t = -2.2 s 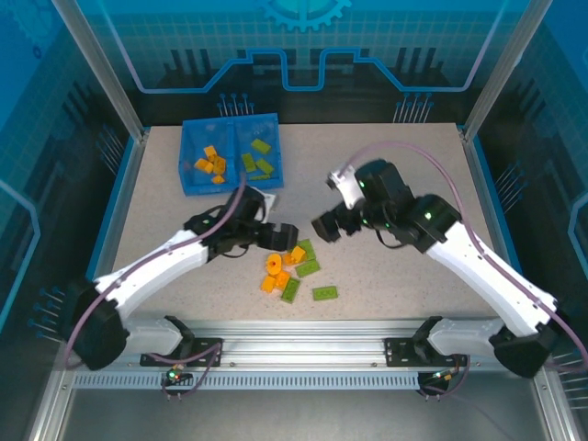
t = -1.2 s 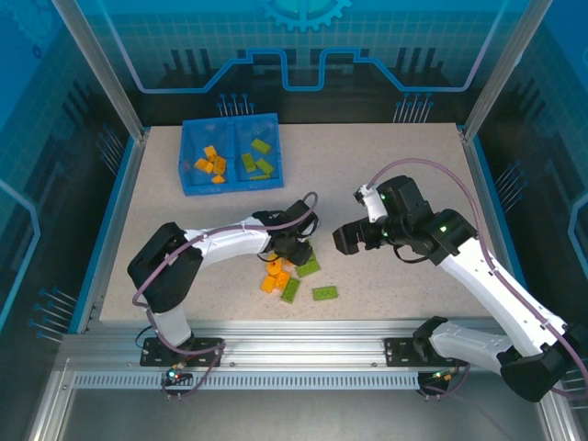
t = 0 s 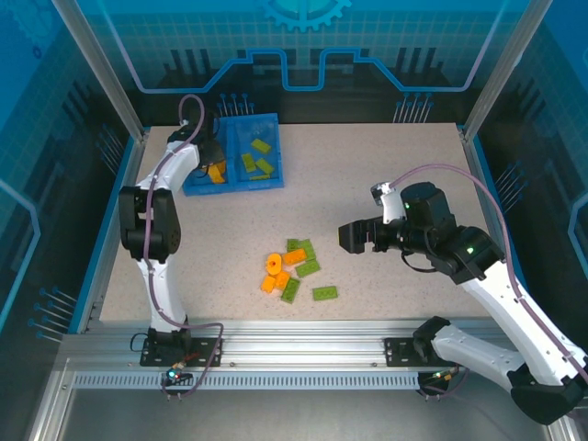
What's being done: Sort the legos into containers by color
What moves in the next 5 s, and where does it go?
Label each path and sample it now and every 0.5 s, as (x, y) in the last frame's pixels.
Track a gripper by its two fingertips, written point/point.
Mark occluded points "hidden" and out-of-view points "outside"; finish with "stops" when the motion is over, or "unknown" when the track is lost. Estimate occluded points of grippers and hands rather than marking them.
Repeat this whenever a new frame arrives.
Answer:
rounded orange piece: (274, 264) (274, 264) (274, 264) (274, 264) (271, 266) hidden (207, 167) (208, 174) stops
robot's left gripper: (200, 161)/(213, 157) (203, 165)/(218, 158) (256, 245)/(278, 243) (260, 263)/(283, 262) (262, 264)/(275, 264) (238, 209)/(252, 207) (195, 161)/(207, 157) (194, 165)/(209, 161) (203, 154)/(219, 148) (233, 229)/(251, 262) (238, 238)/(252, 274)
robot's right gripper: (340, 231)/(368, 224) (333, 230)/(361, 225) (322, 229)/(350, 226) (323, 229)/(352, 225) (323, 230)/(352, 226) (319, 229)/(346, 225) (326, 227)/(353, 223) (330, 228)/(357, 224) (313, 234)/(344, 231) (285, 238)/(305, 234) (285, 246)/(300, 243)

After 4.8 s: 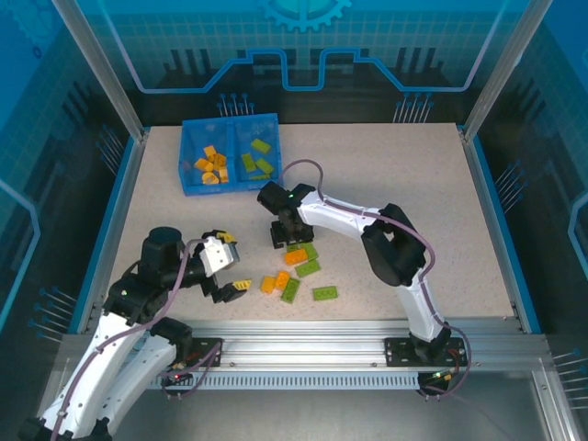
small green brick: (292, 244) hidden hidden hidden hidden hidden (245, 178) (245, 178) (245, 178) (245, 178) hidden
robot's left gripper: (236, 244)/(250, 280) (238, 236)/(252, 272) (220, 221)/(244, 251) (205, 217)/(234, 243) (208, 218)/(235, 244) (222, 224)/(245, 254) (254, 250)/(262, 286) (259, 257)/(263, 295) (262, 262)/(264, 300) (242, 235)/(260, 269) (179, 203)/(217, 209)
robot's right gripper: (282, 244)/(300, 240) (287, 246)/(296, 244) (259, 184)/(268, 181) (246, 166)/(255, 162) (242, 166)/(255, 160) (297, 205)/(318, 197) (307, 286)/(340, 276) (314, 296)/(343, 290) (317, 293)/(337, 289) (277, 224)/(297, 217) (243, 170)/(261, 163)

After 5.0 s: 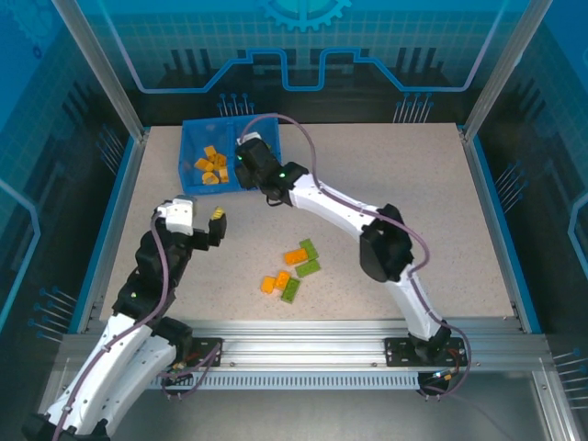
long orange brick: (295, 256) (295, 256) (295, 256) (295, 256) (295, 256) (295, 256) hidden hidden hidden (220, 147) (220, 147)
robot's left gripper: (180, 203)/(217, 209) (166, 209)/(204, 206) (168, 209)/(205, 206) (203, 210)/(236, 215) (269, 232)/(288, 243) (288, 251)/(302, 264) (287, 254)/(295, 261) (273, 216)/(282, 220) (205, 151)/(214, 149) (206, 137)/(219, 131) (207, 142)/(221, 133)
robot's right gripper: (244, 170)/(262, 164) (236, 168)/(252, 161) (235, 169)/(255, 160) (261, 165)/(291, 151) (317, 242)/(346, 229) (330, 245)/(359, 235) (332, 246)/(362, 237) (329, 246)/(358, 237) (333, 243)/(361, 235) (343, 242)/(370, 237) (332, 239)/(361, 236)

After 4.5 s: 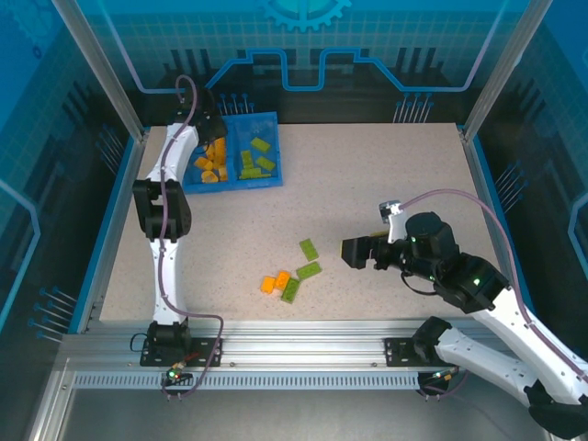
long green brick: (309, 249) (309, 249) (309, 249) (309, 249) (308, 251) (305, 240) hidden hidden hidden hidden (247, 157)
robot's left gripper: (206, 137)/(219, 131) (207, 142)/(221, 133) (245, 195)/(264, 217) (253, 258)/(258, 295) (255, 259)/(259, 297) (245, 247)/(257, 284) (221, 229)/(244, 260) (222, 227)/(245, 257) (225, 228)/(247, 259) (226, 224)/(251, 251) (240, 253)/(263, 250)
robot's right gripper: (343, 242)/(371, 237) (331, 240)/(361, 236) (309, 246)/(339, 238) (302, 247)/(322, 240) (302, 250)/(312, 246) (290, 223)/(301, 219) (257, 159)/(268, 155) (245, 156)/(256, 151) (241, 159)/(254, 153) (264, 165)/(289, 152) (312, 227)/(341, 212)

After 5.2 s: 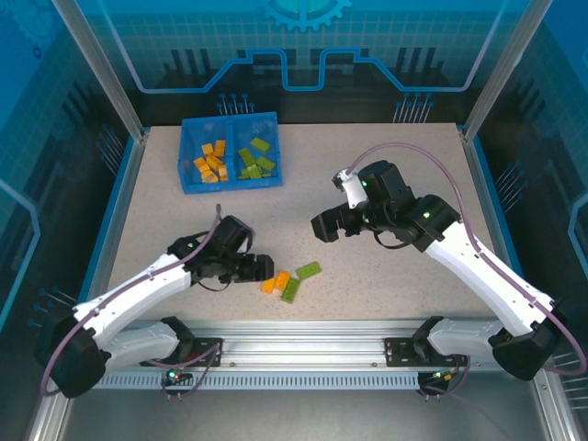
small orange brick: (267, 285) hidden hidden hidden hidden hidden (218, 160) stops
robot's left gripper: (244, 274)/(269, 272) (250, 291)/(271, 293) (255, 286)/(270, 288) (257, 271)/(266, 272) (215, 175)/(223, 172) (198, 159)/(208, 153) (198, 160)/(212, 151) (233, 210)/(251, 230) (249, 245)/(256, 282) (252, 251)/(255, 289) (253, 251)/(255, 289)
robot's right gripper: (316, 223)/(345, 210) (315, 223)/(345, 211) (317, 222)/(346, 211) (308, 238)/(333, 227) (312, 235)/(338, 223) (320, 230)/(347, 219) (313, 228)/(343, 223) (305, 253)/(334, 265) (299, 265)/(323, 279) (302, 268)/(319, 278) (311, 262)/(319, 266)

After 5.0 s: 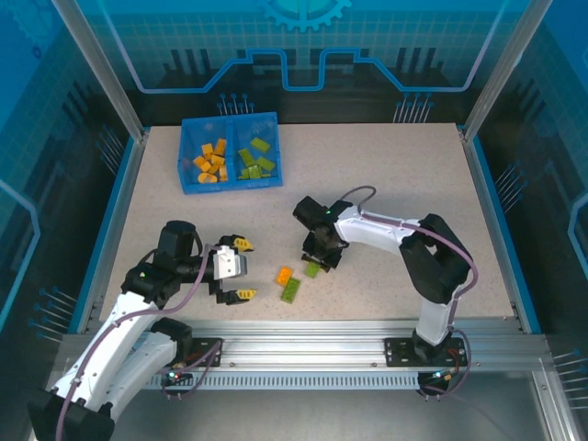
long green brick: (313, 266) hidden hidden hidden hidden (249, 164) stops
robot's left gripper: (253, 251)/(255, 289) (239, 224)/(258, 251) (180, 202)/(216, 208) (174, 203)/(211, 208) (176, 205)/(212, 209) (225, 214)/(253, 220) (265, 257)/(291, 260) (274, 266)/(295, 269) (278, 268)/(288, 270) (237, 211)/(247, 210) (190, 148)/(199, 145)
robot's right gripper: (311, 262)/(319, 267) (277, 196)/(286, 196) (249, 167)/(257, 164) (243, 156)/(259, 153) (242, 152)/(262, 148) (304, 197)/(335, 183) (329, 223)/(360, 217) (328, 227)/(359, 221) (325, 230)/(356, 225) (318, 235)/(346, 230) (319, 233)/(347, 228)

